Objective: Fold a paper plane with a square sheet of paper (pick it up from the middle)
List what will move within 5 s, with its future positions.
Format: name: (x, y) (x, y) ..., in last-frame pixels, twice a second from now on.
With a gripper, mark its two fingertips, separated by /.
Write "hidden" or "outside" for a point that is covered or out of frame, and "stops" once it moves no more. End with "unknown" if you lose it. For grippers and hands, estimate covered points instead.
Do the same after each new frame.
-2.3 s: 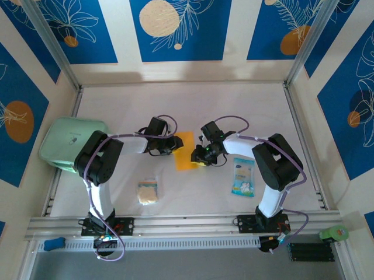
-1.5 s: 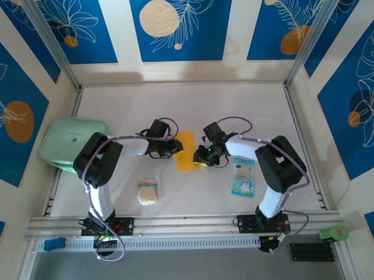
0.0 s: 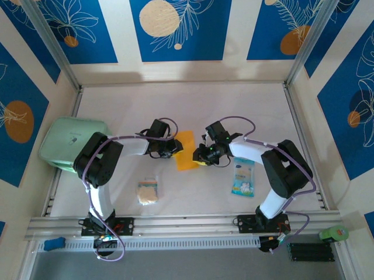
robot's left gripper: (179, 153)/(182, 151) (179, 153)/(182, 151) (179, 153)/(182, 151) (179, 153)/(183, 150) (179, 145)/(183, 143) stops
robot's right gripper: (195, 160)/(199, 162) (195, 161)/(198, 163) (197, 164)/(199, 166) (197, 163)/(198, 163) (201, 163)/(201, 163) (193, 158)/(193, 158) (186, 155)/(186, 155) stops

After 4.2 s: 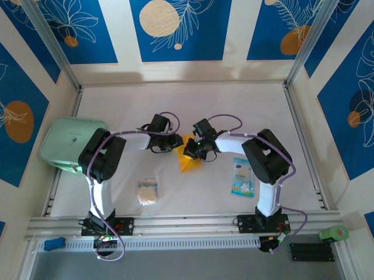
robot's left gripper: (179, 146)/(182, 145) (179, 146)/(182, 145) (179, 146)/(182, 145) (169, 137)/(173, 134) (164, 146)/(168, 143) (173, 151)/(175, 149) (181, 155)/(182, 155) (181, 155)/(181, 155) (182, 155)/(182, 155) (181, 155)/(182, 155) (188, 162)/(189, 162)

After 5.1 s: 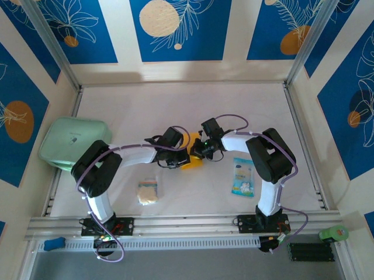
robot's left gripper: (188, 163)/(189, 162) (187, 165)/(187, 165) (186, 166)/(187, 166) (182, 170)/(182, 170) (183, 165)/(183, 165) (183, 165)/(183, 165) (183, 165)/(183, 165) (183, 166)/(183, 166) (183, 166)/(183, 166) (187, 162)/(187, 162) (189, 160)/(190, 160)
robot's right gripper: (193, 155)/(193, 155) (193, 155)/(193, 155) (193, 156)/(193, 156) (193, 156)/(193, 156) (192, 155)/(192, 155) (192, 155)/(192, 155) (192, 155)/(192, 155) (190, 159)/(190, 159) (204, 148)/(204, 148) (204, 146)/(204, 146) (196, 154)/(196, 154)

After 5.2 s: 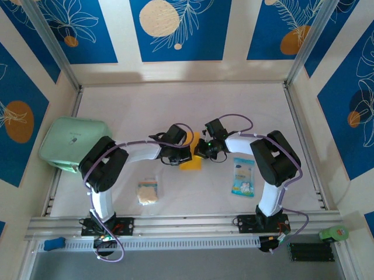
orange folded paper: (190, 151) (190, 151) (189, 151) (188, 150) (189, 150) (189, 150) (190, 150) (190, 149) (191, 148) (190, 141) (187, 133)
robot's left gripper: (190, 160)/(190, 160) (190, 157)/(190, 157) (189, 159)/(189, 159) (180, 167)/(180, 167) (181, 156)/(183, 156) (181, 151)/(182, 150) (181, 151)/(182, 151) (182, 151)/(182, 151) (181, 151)/(183, 150) (168, 144)/(175, 138) (175, 143)/(182, 135)
robot's right gripper: (196, 154)/(196, 154) (194, 153)/(194, 153) (194, 152)/(194, 152) (194, 153)/(194, 153) (194, 148)/(196, 149) (199, 149)/(203, 152) (195, 151)/(199, 155) (193, 152)/(195, 154) (191, 151)/(192, 151) (193, 141)/(193, 141) (189, 133)/(189, 133)

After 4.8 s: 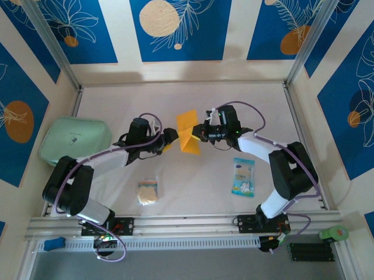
orange folded paper: (188, 132) (185, 134) (186, 132) (177, 133) (164, 137) (163, 144) (162, 149) (162, 149) (164, 149) (174, 151) (184, 152)
robot's left gripper: (171, 145)/(179, 137) (178, 140)/(183, 132) (180, 137)/(182, 134) (178, 137)/(179, 137) (158, 134)/(160, 134) (165, 142)/(167, 142) (173, 147)/(184, 147) (136, 150)/(151, 141) (134, 150)/(149, 140) (140, 152)/(155, 141) (153, 154)/(167, 144)
robot's right gripper: (191, 133)/(191, 133) (188, 134)/(188, 134) (189, 134)/(189, 134) (192, 133)/(195, 137) (207, 131)/(215, 136) (213, 134)/(222, 141) (217, 138)/(226, 144) (177, 146)/(186, 149) (163, 147)/(172, 149) (174, 151)/(183, 153) (194, 150)/(202, 152)

